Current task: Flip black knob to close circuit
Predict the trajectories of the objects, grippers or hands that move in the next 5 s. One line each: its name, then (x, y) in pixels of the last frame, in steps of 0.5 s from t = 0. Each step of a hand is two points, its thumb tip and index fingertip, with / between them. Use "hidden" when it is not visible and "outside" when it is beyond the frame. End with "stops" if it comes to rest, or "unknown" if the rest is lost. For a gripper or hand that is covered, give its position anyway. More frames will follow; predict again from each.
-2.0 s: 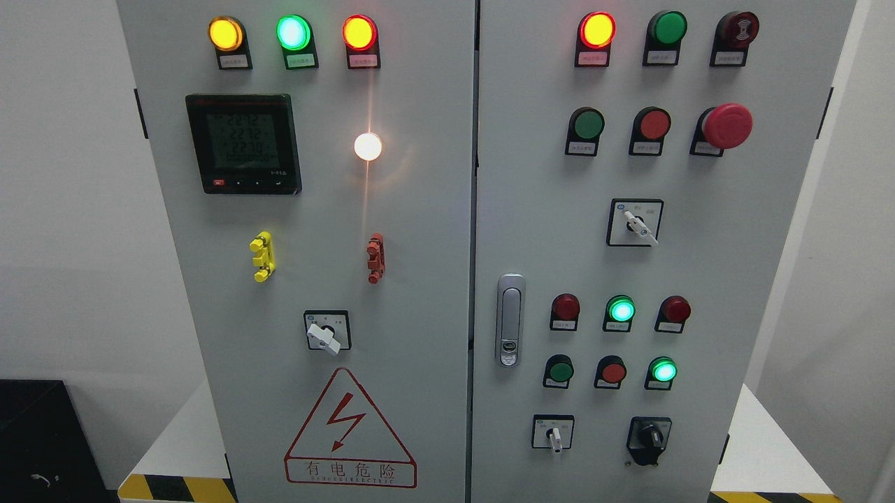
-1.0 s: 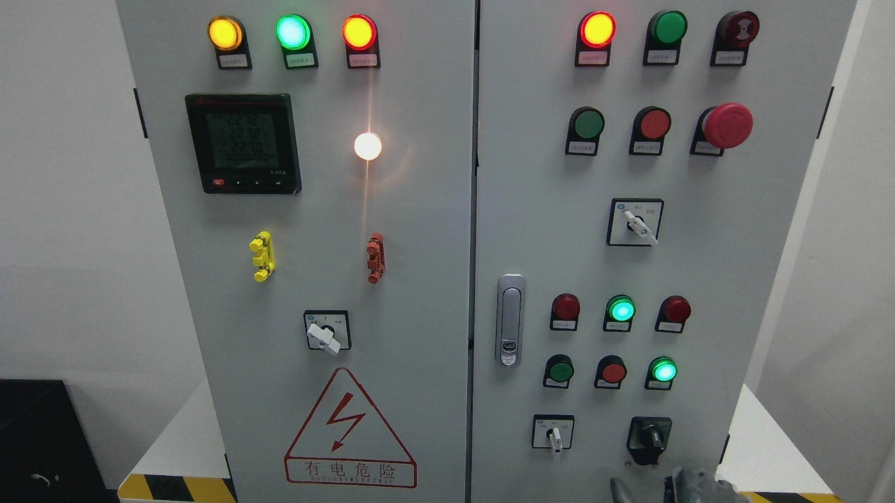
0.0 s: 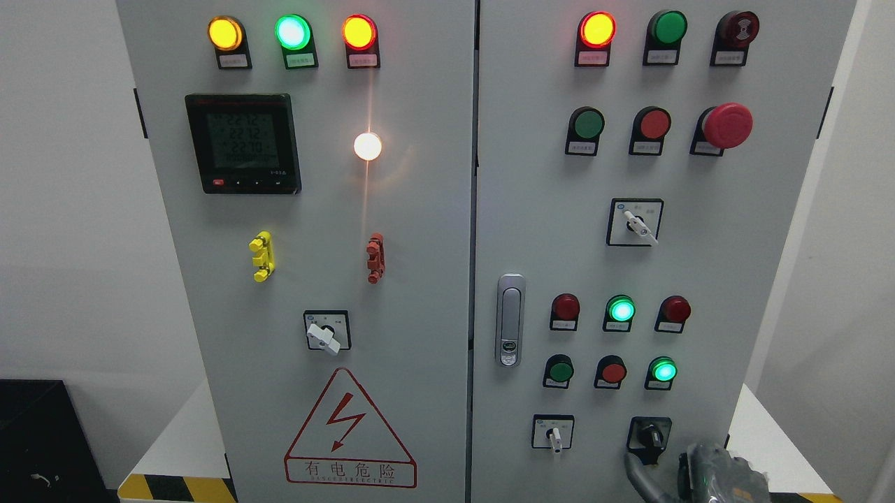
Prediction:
right robot hand: (629, 454)/(684, 460) (632, 451)/(689, 456) (635, 447)/(694, 453) (638, 449)/(698, 453) (642, 453)/(703, 454) (650, 457)/(709, 456) (655, 458)/(711, 456) (656, 458)/(713, 455) (654, 456)/(711, 454) (650, 453)/(709, 453) (642, 454)/(700, 457)

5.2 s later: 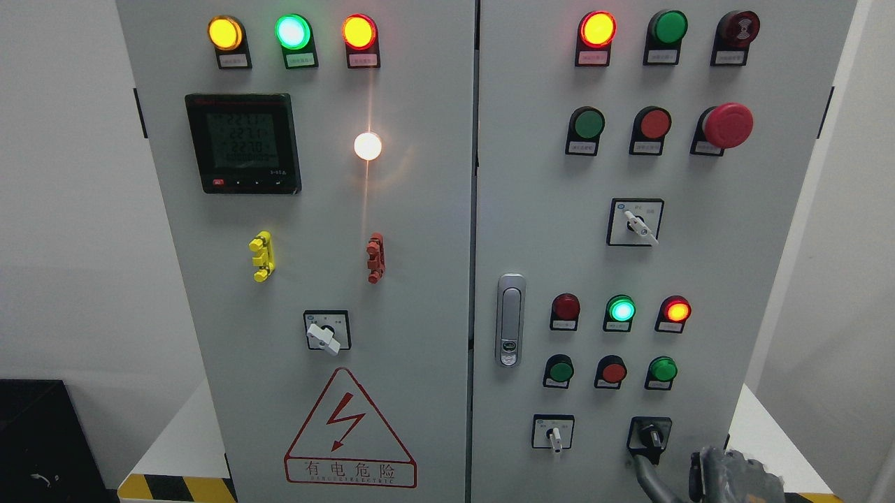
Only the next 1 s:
right robot hand: (639, 457)/(696, 460) (659, 475)/(706, 486) outside

